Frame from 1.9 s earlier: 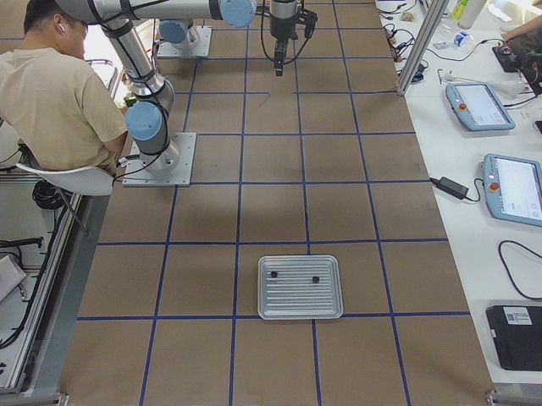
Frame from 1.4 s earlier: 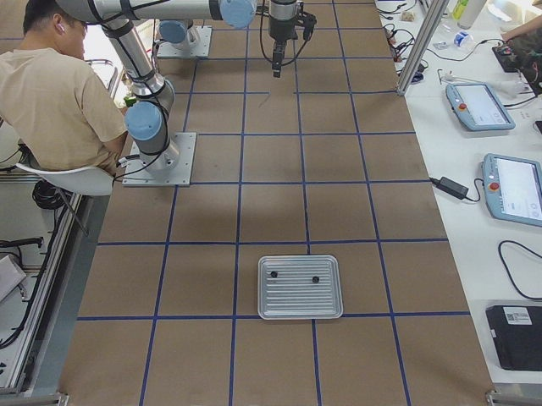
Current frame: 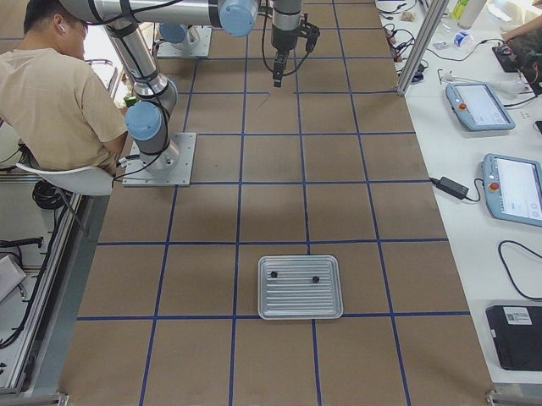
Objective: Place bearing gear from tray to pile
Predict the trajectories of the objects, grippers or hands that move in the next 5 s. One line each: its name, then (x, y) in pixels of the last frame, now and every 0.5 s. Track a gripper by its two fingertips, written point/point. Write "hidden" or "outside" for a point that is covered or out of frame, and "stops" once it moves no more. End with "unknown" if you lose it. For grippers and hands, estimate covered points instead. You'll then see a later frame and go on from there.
small black bearing gear: (315, 279) (315, 279) (315, 279) (315, 279) (315, 279) (315, 279) (315, 279) (315, 279) (315, 279) (316, 272) (319, 255)
robot's right gripper: (283, 71)/(278, 87) (291, 104)/(286, 124) (303, 158)/(299, 179) (309, 207)/(307, 231) (317, 246)/(318, 272) (319, 257)/(319, 279) (320, 265)/(321, 283) (319, 268)/(320, 285) (317, 272)/(318, 283) (316, 274)/(316, 280) (321, 251)/(321, 257)

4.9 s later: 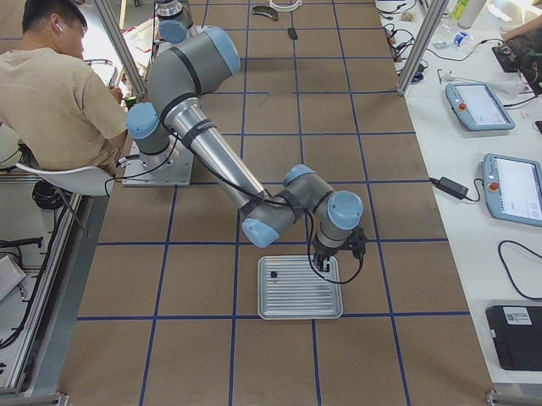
small black bearing gear: (318, 264) (329, 202) (339, 142) (318, 113) (297, 83) (289, 79) (284, 78) hidden hidden hidden hidden
robot's left gripper: outside outside outside outside outside outside outside outside/(292, 4) (290, 26)/(293, 36) (288, 59)/(290, 71) (285, 70)/(287, 82)
robot's right gripper: (317, 259)/(317, 265) (339, 192)/(339, 197) (340, 129)/(339, 133) (319, 94)/(318, 97) (298, 81)/(297, 84) (286, 76)/(285, 79) (287, 71)/(285, 77) (302, 69)/(299, 83) (319, 98)/(318, 115) (318, 151)/(321, 172) (304, 203)/(306, 228)

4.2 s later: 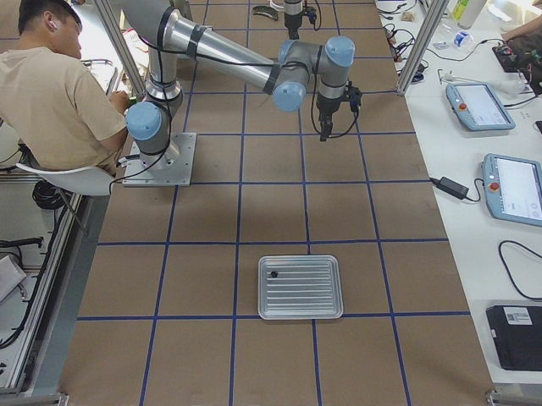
small black bearing gear: hidden hidden hidden (285, 80) (288, 76) (292, 70) (296, 44) (288, 33) (282, 27) (278, 28) (277, 28)
small black bearing gear: (274, 274) (274, 274) (274, 274) (274, 274) (274, 274) (274, 274) (274, 274) (274, 274) (273, 273) (272, 268) (290, 208)
robot's left gripper: (291, 45)/(294, 55) (286, 66)/(288, 78) (284, 72)/(286, 83) (284, 74)/(285, 83) (286, 77)/(287, 80) (297, 61)/(297, 64) (299, 40)/(299, 42) (289, 28)/(289, 30) (280, 26)/(280, 28) (280, 23)/(279, 30) (285, 17)/(284, 28)
robot's right gripper: (321, 120)/(322, 139) (311, 178)/(314, 201) (296, 225)/(296, 251) (294, 253)/(292, 279) (288, 258)/(285, 284) (278, 262)/(275, 284) (272, 266)/(270, 285) (272, 270)/(270, 283) (271, 274)/(271, 278) (272, 267)/(272, 271) (294, 215)/(293, 219)

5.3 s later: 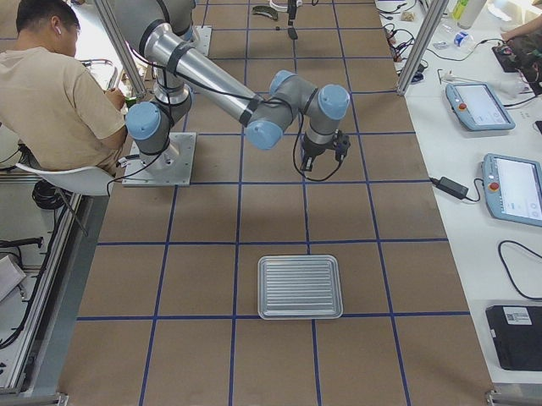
small black bearing gear: (303, 167) hidden hidden hidden hidden hidden hidden (274, 75) (274, 75) hidden hidden
robot's left gripper: (287, 15)/(288, 26) (290, 5)/(292, 17) outside outside outside outside (286, 1)/(287, 11) (284, 42)/(285, 53) (277, 63)/(278, 75) (275, 68)/(275, 80) (274, 74)/(274, 78)
robot's right gripper: (304, 168)/(303, 172) (297, 112)/(296, 114) (286, 82)/(285, 85) (277, 75)/(276, 77) (270, 75)/(269, 77) (276, 71)/(270, 81) (296, 82)/(288, 97) (299, 90)/(293, 106) (291, 72)/(287, 88) (289, 63)/(285, 78) (287, 60)/(284, 75)

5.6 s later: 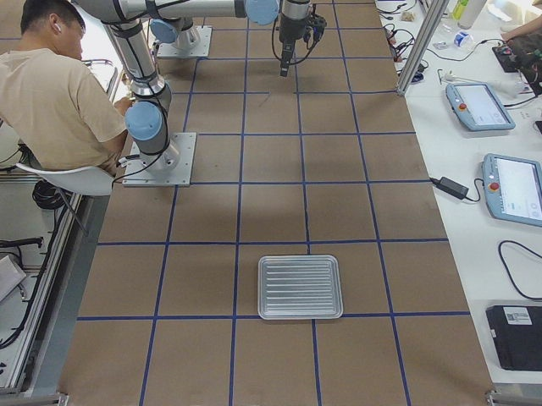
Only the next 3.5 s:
robot's left gripper: (284, 64)/(284, 67) (288, 36)/(288, 39) (282, 19)/(282, 21) (279, 19)/(278, 21) (277, 18)/(276, 25) (285, 7)/(284, 16) outside/(292, 3) outside

